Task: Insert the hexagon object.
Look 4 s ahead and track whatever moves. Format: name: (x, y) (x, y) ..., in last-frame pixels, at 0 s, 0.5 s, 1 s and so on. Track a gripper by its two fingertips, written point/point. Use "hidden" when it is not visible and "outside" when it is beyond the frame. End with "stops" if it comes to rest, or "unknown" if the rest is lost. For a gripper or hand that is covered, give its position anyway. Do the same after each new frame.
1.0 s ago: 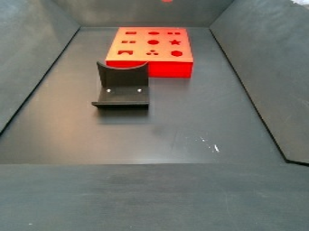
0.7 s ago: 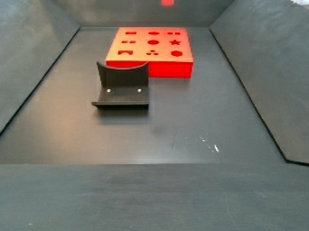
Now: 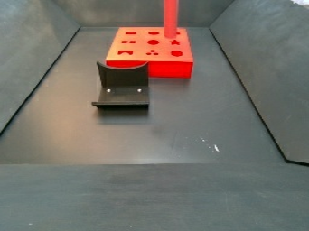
red hexagonal peg: (171, 11) (172, 17) (178, 21) (178, 23) (181, 25) (180, 27) (181, 28) (185, 30) (182, 35)
robot gripper: outside outside (171, 1)/(186, 0) (172, 3)/(188, 2) (175, 6)/(191, 5) (174, 8)/(190, 7) (175, 10)/(191, 9) (179, 13)/(195, 11) (176, 20)/(191, 18)

